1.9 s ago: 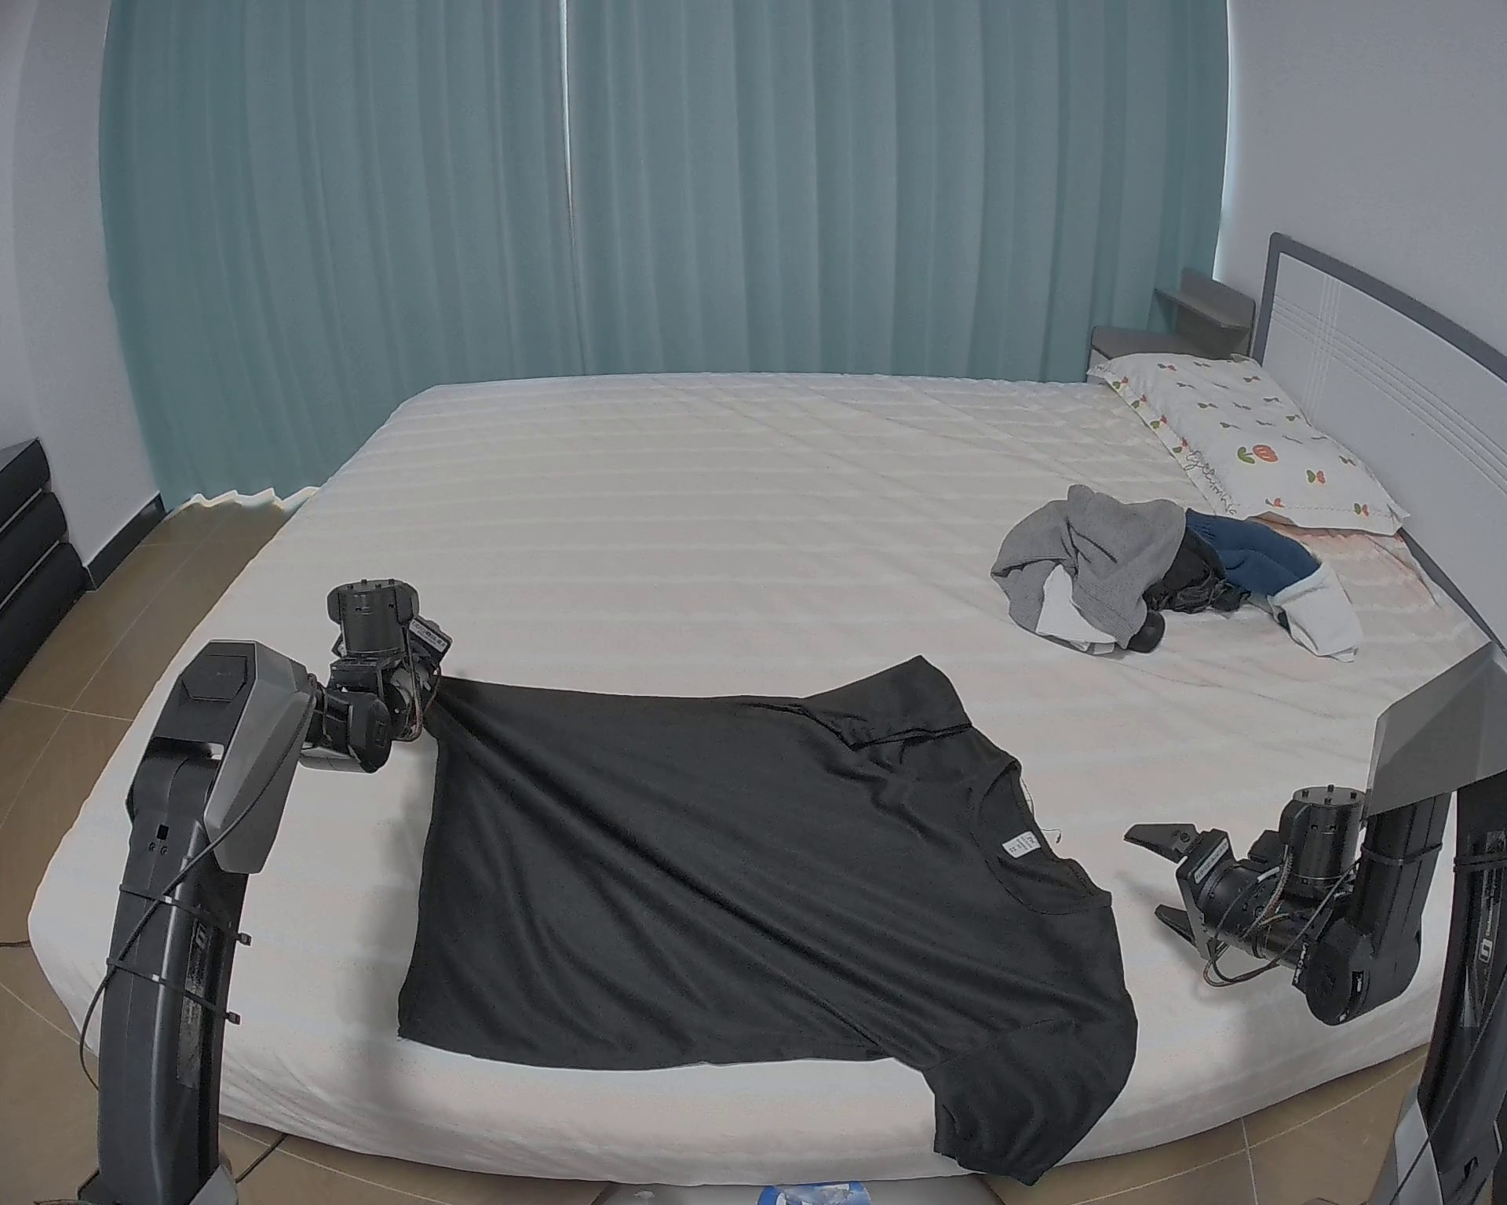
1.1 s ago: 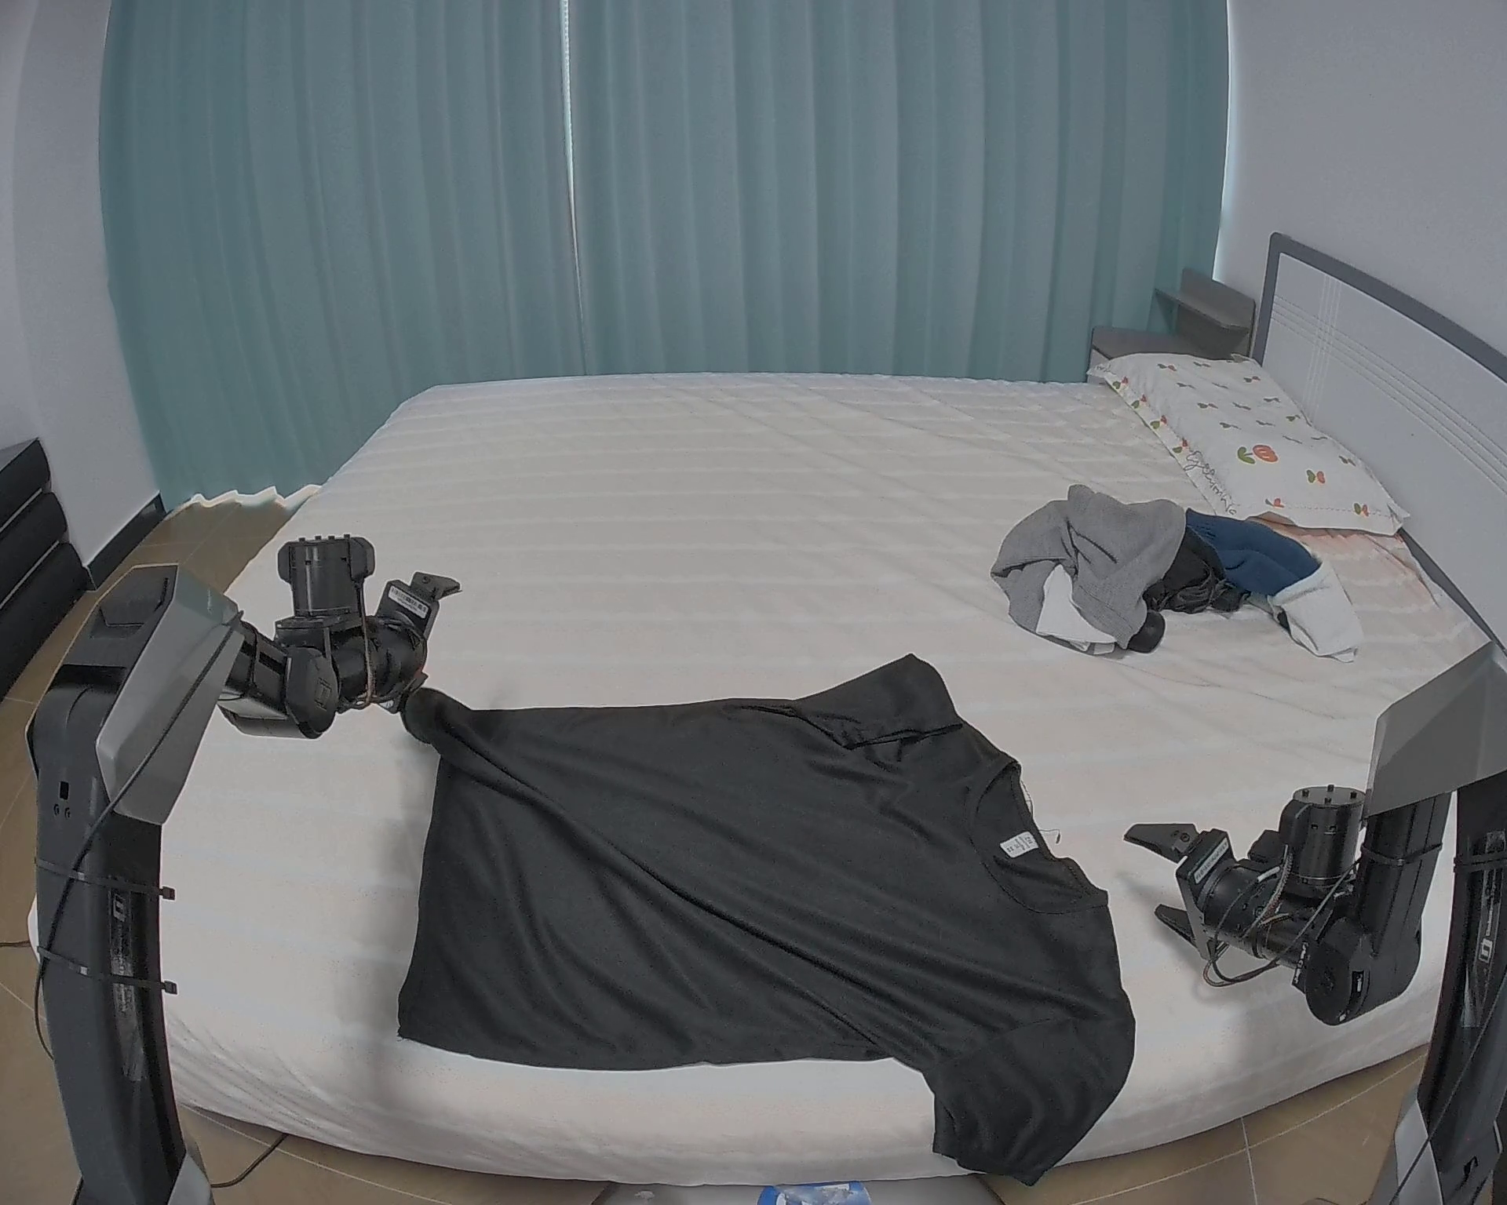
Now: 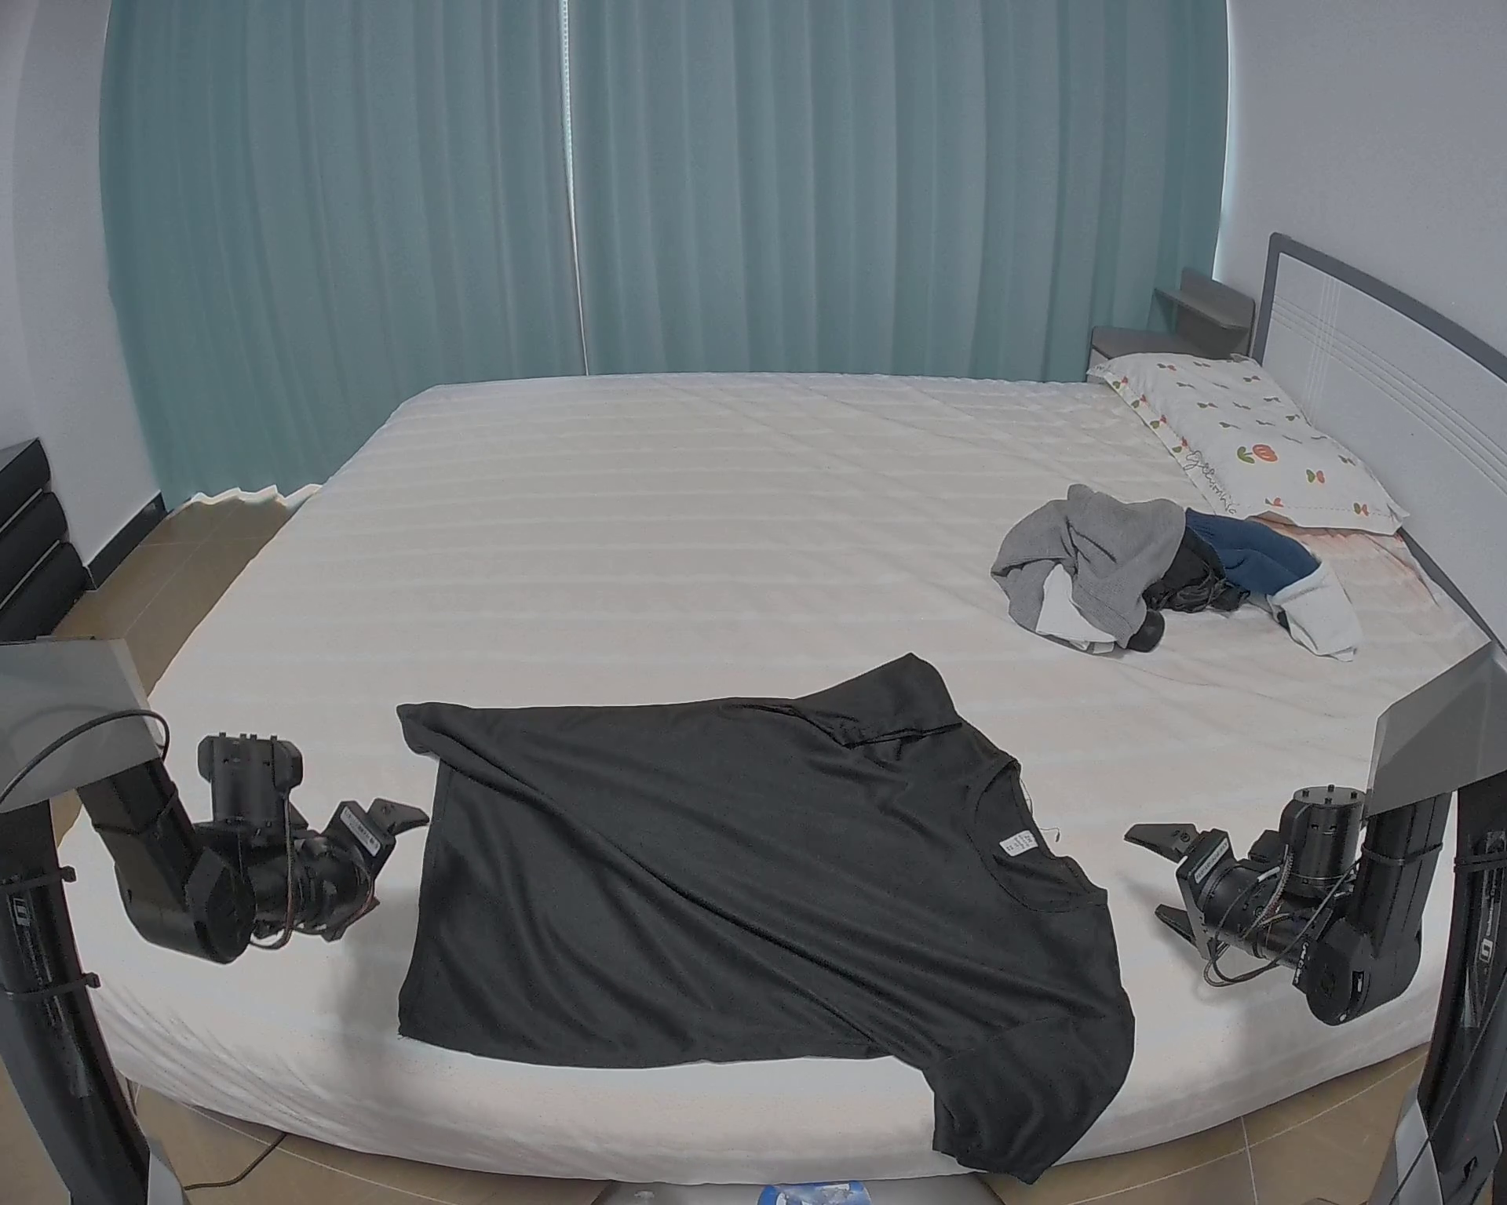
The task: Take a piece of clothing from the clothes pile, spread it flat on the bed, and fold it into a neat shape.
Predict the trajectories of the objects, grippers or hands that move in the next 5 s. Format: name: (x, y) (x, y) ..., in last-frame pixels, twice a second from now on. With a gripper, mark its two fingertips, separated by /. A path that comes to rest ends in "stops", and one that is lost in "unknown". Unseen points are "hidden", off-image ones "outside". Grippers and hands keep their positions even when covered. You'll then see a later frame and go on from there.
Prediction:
black t-shirt: (763, 890) (763, 861) (757, 863) (750, 865) (744, 866) (720, 873) (713, 880) (713, 883) (714, 889) stops
robot's left gripper: (375, 897)/(424, 819) (374, 965)/(440, 906) (405, 973)/(465, 929) (406, 975)/(411, 973) (343, 986)/(348, 984) (297, 1024)/(302, 1024) (285, 1051)/(290, 1051) (276, 1047)/(281, 1048) (266, 1045)/(271, 1046) (234, 1016)/(330, 1015) (259, 943)/(341, 913)
robot's right gripper: (1134, 825)/(1162, 900) (1134, 825)/(1162, 900) (1134, 825)/(1162, 900) (1134, 824)/(1162, 899) (1127, 830)/(1156, 904) (1078, 874)/(1126, 934) (1030, 903)/(1089, 951) (1063, 965)/(1067, 966) (1083, 986)/(1088, 988) (1061, 904)/(1127, 943) (1043, 819)/(1106, 865)

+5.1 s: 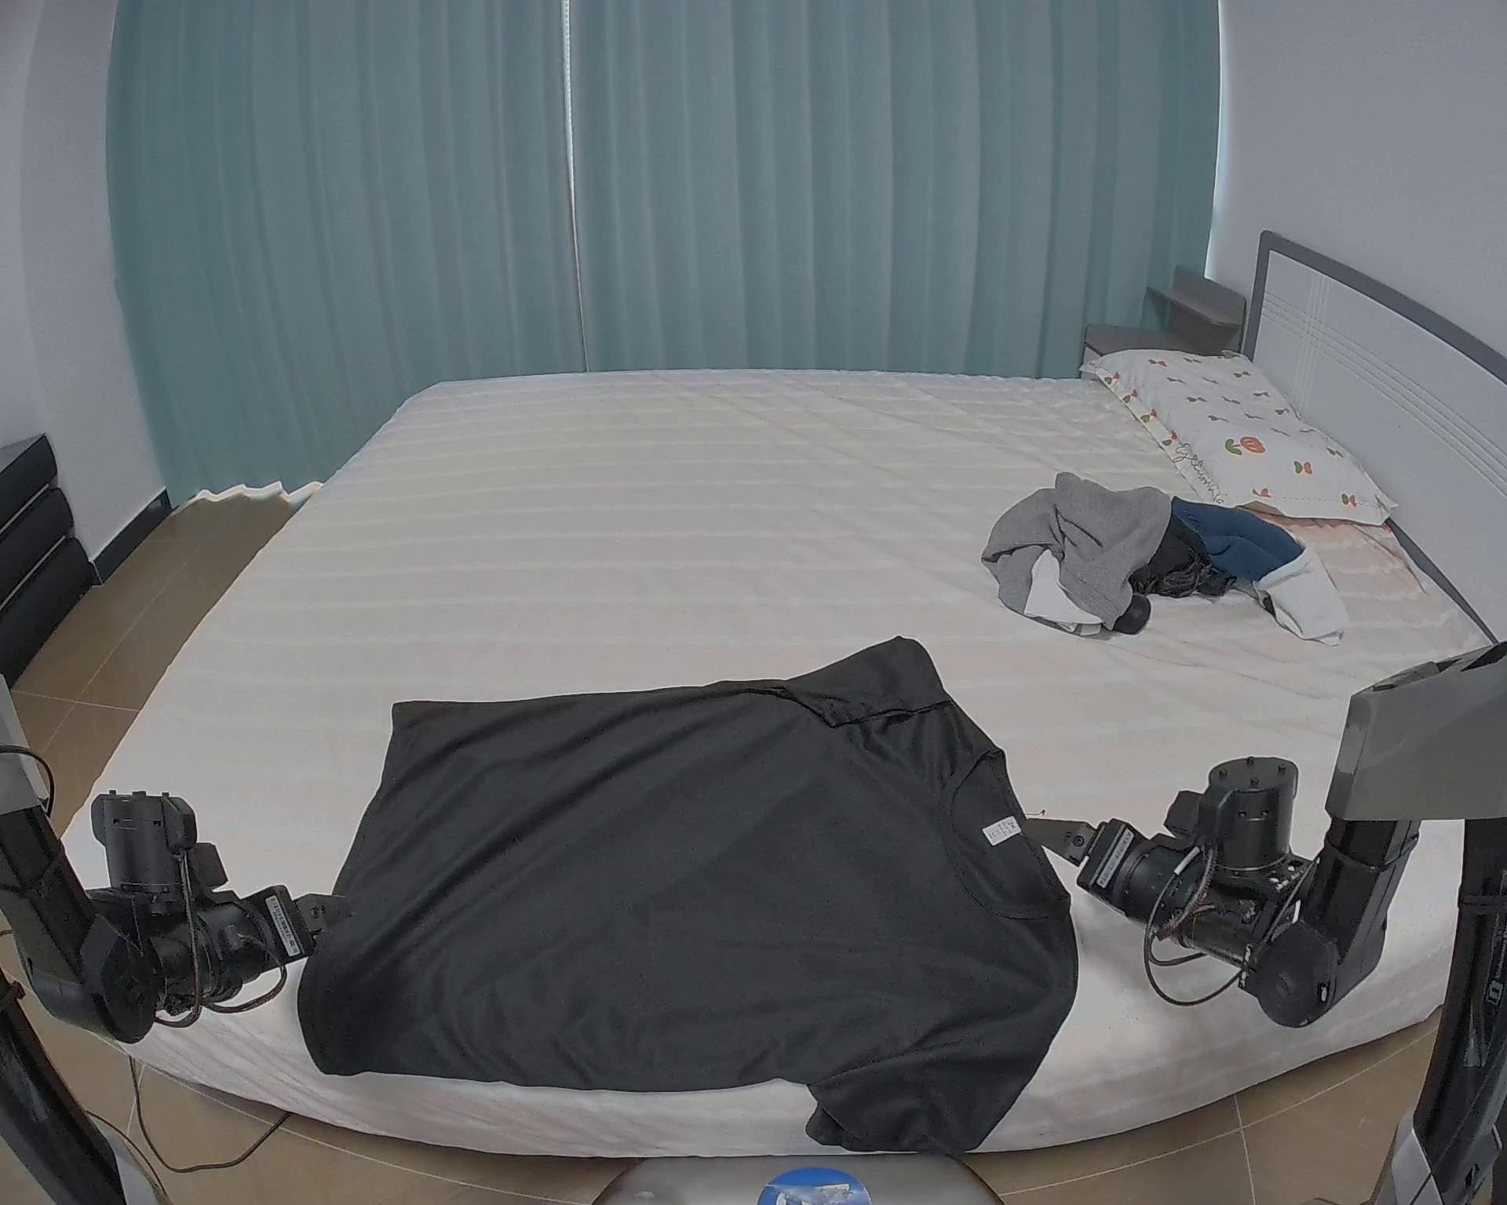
black t-shirt: (711, 899) (770, 904) (784, 934) (784, 944) stops
robot's left gripper: (262, 939)/(343, 907) (291, 949)/(357, 895) (327, 968)/(382, 902) (339, 982)/(395, 916) (339, 984)/(396, 917) (339, 983)/(394, 916) (340, 984)/(395, 917) (340, 984)/(395, 916) (340, 985)/(395, 918) (339, 985)/(395, 918) (341, 966)/(389, 892)
robot's right gripper: (1031, 816)/(1096, 862) (927, 692)/(998, 745) (896, 676)/(965, 733) (880, 687)/(950, 742) (872, 630)/(932, 687) (884, 571)/(945, 615) (913, 610)/(976, 655) (963, 632)/(1025, 676) (962, 664)/(1023, 706) (1002, 682)/(1006, 684) (1024, 668)/(1027, 670)

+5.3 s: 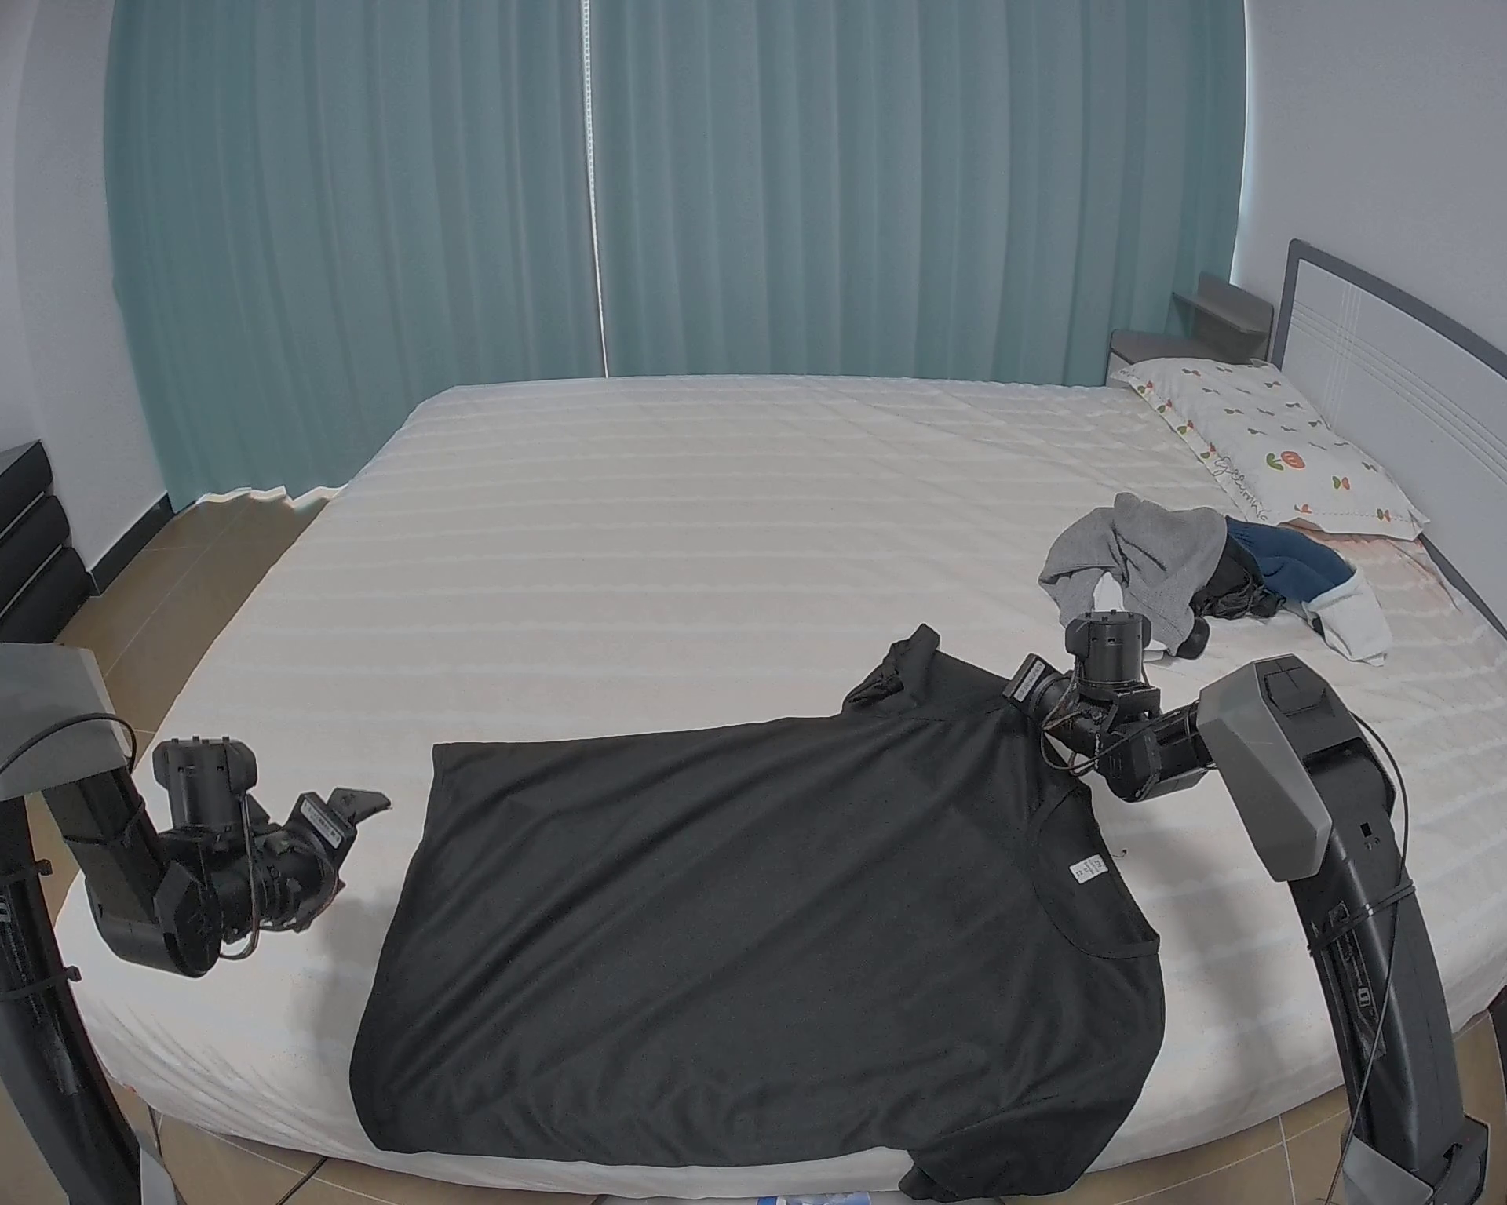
robot's left gripper: (343, 884)/(387, 806) (392, 753)/(441, 680) (422, 767)/(473, 700) (428, 767)/(481, 703) (402, 749)/(455, 683) (412, 753)/(466, 687) (436, 768)/(495, 709) (435, 769)/(494, 711) (429, 766)/(489, 709) (427, 763)/(487, 706) (405, 724)/(472, 673)

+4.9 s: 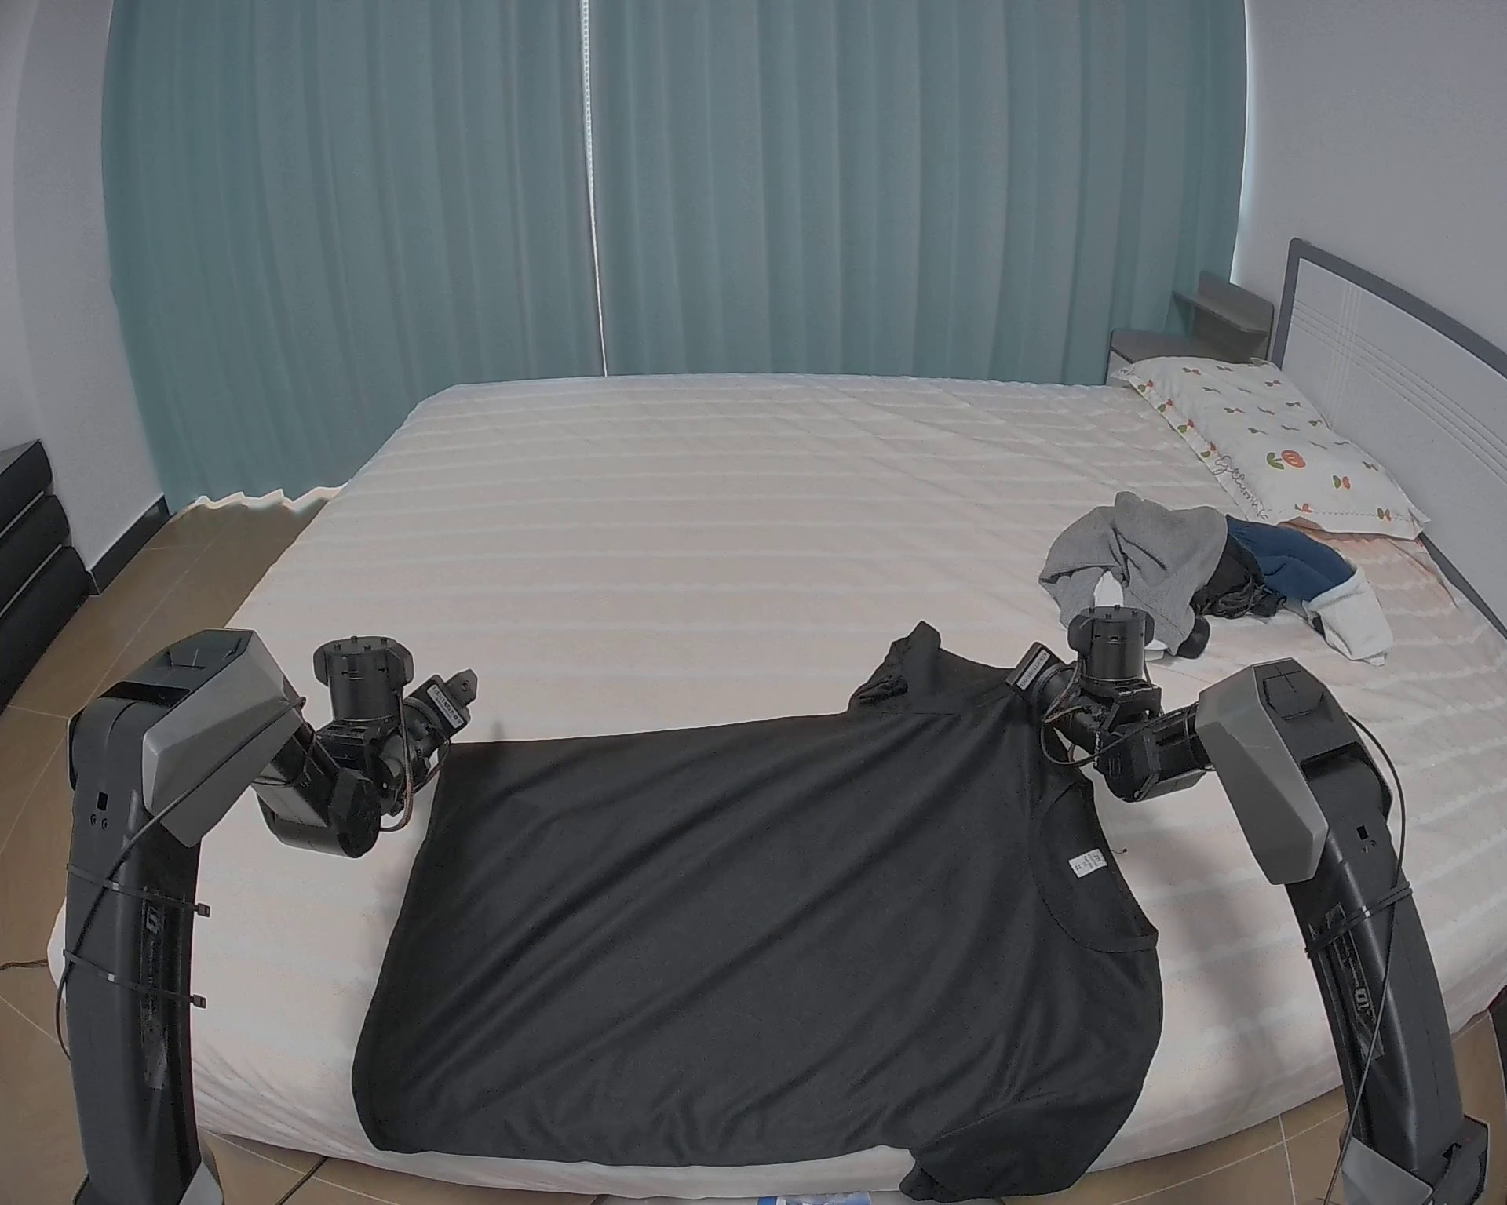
robot's left gripper: (404, 731)/(471, 679) (398, 721)/(469, 674) (407, 735)/(470, 678) (402, 737)/(464, 679) (376, 736)/(442, 674) (301, 752)/(377, 692) (191, 802)/(276, 749) (73, 846)/(162, 815) (29, 981)/(125, 999) (81, 1005)/(188, 1069) (79, 1005)/(186, 1069)
robot's right gripper: (1030, 662)/(1034, 665) (1028, 664)/(1032, 667) (1038, 652)/(1041, 655) (1009, 647)/(1067, 695) (1042, 657)/(1103, 707) (1105, 674)/(1176, 720) (1201, 691)/(1278, 729) (1290, 705)/(1369, 728) (1402, 761)/(1471, 769) (1492, 711)/outside outside

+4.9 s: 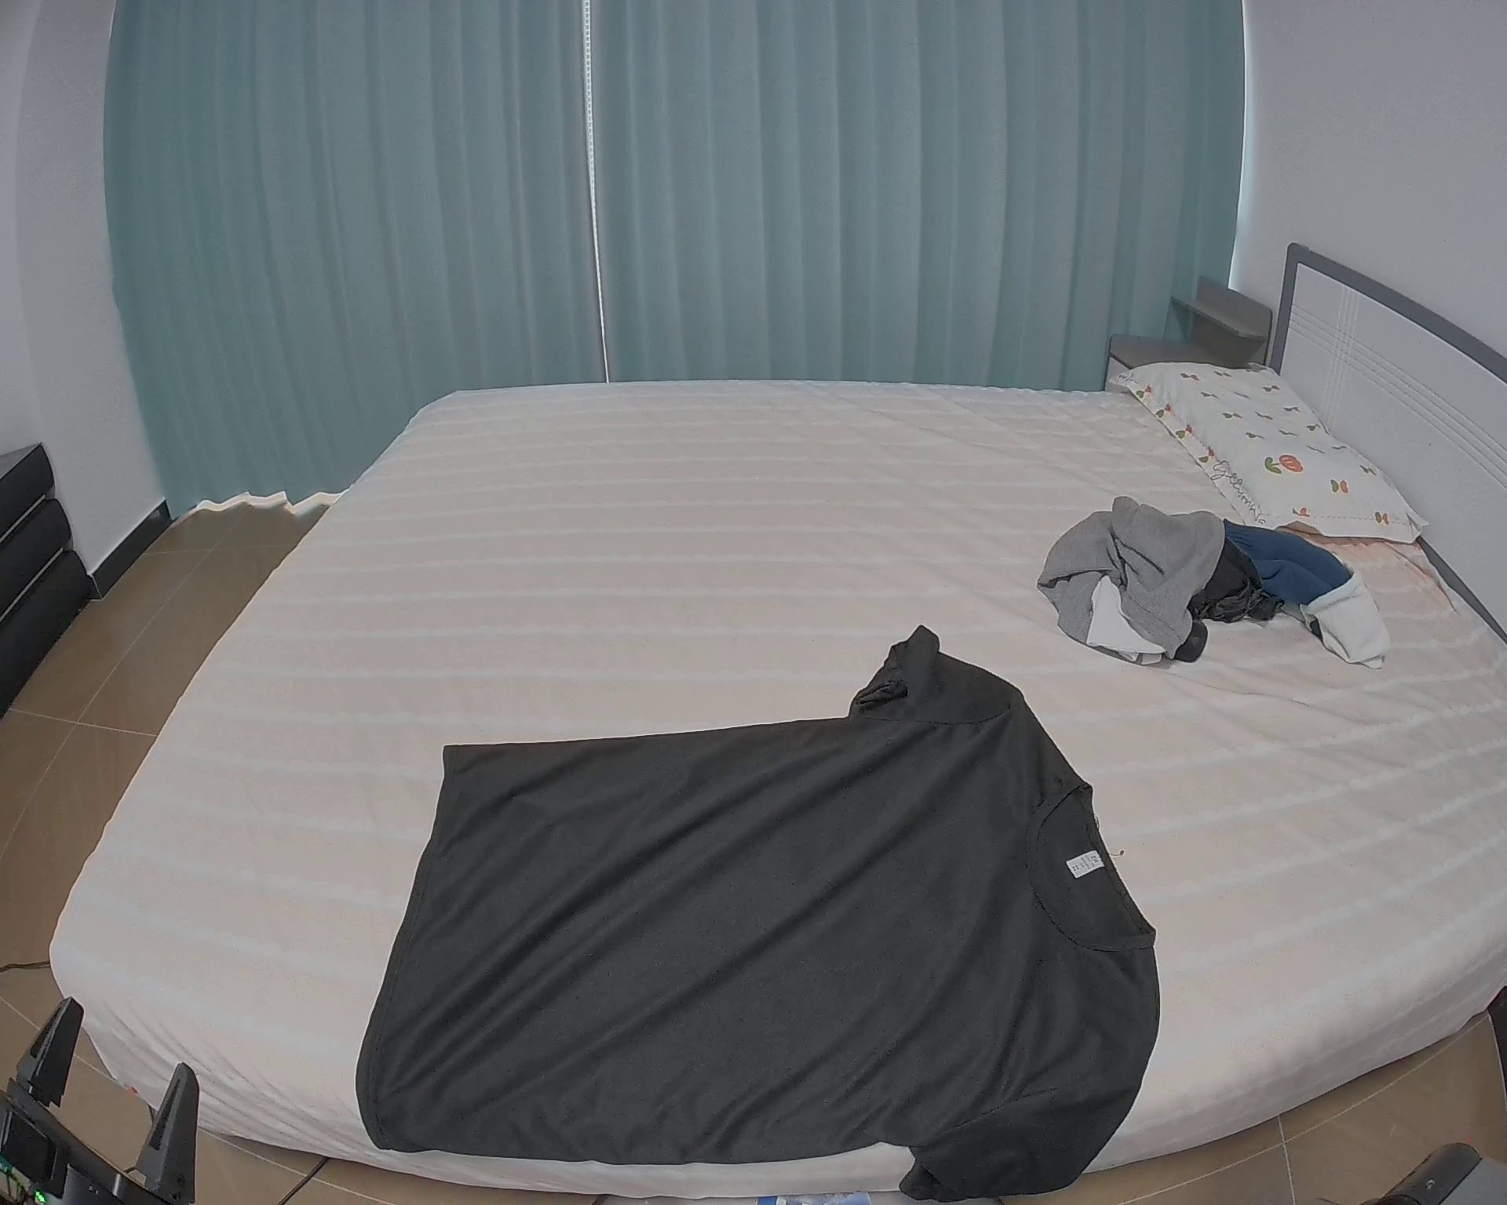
robot's right gripper: outside outside outside (1427, 457)/(1471, 544) (1319, 553)/(1381, 618) (1282, 587)/(1347, 647) (1201, 583)/(1277, 634) (1165, 618)/(1251, 662) (1151, 618)/(1238, 661) stops

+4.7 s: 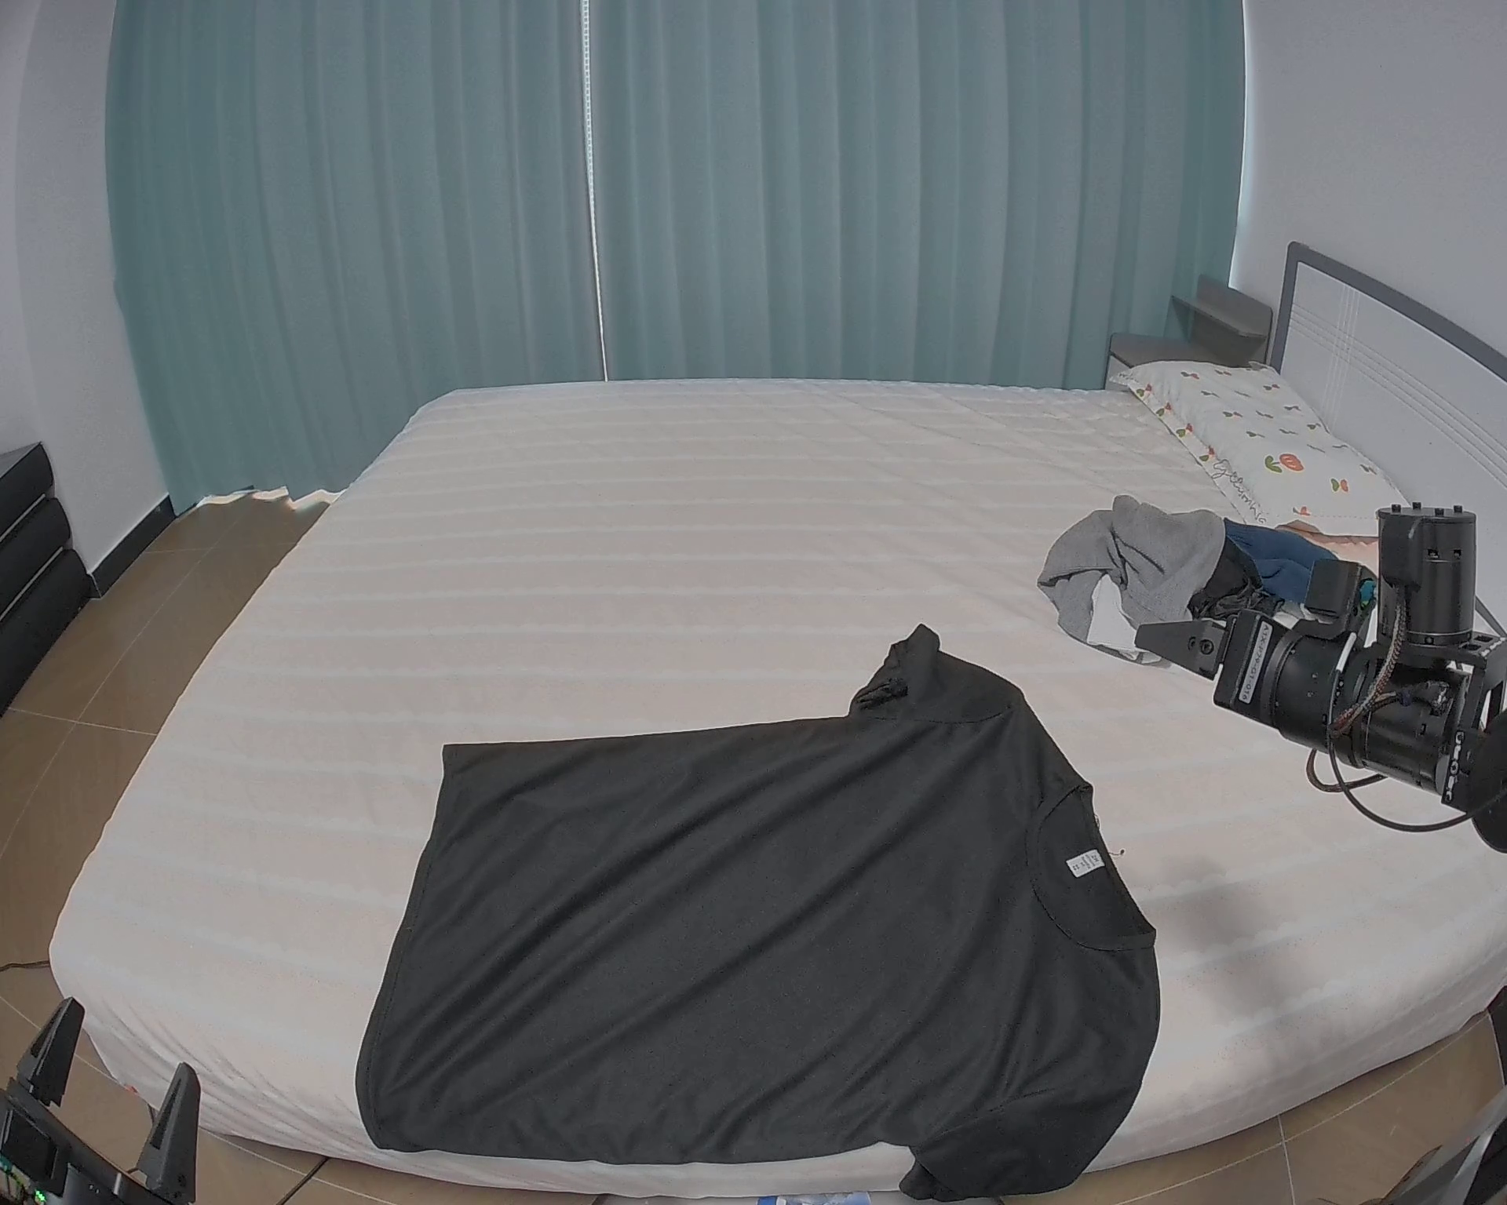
robot's right gripper: (1146, 623)/(1234, 665) (1146, 630)/(1234, 672) (1142, 633)/(1230, 674) (1142, 637)/(1230, 678) (1137, 654)/(1227, 692) (1161, 670)/(1249, 708) (1273, 673)/(1356, 709) (1452, 827)/outside (1392, 1031)/(1474, 963) stops

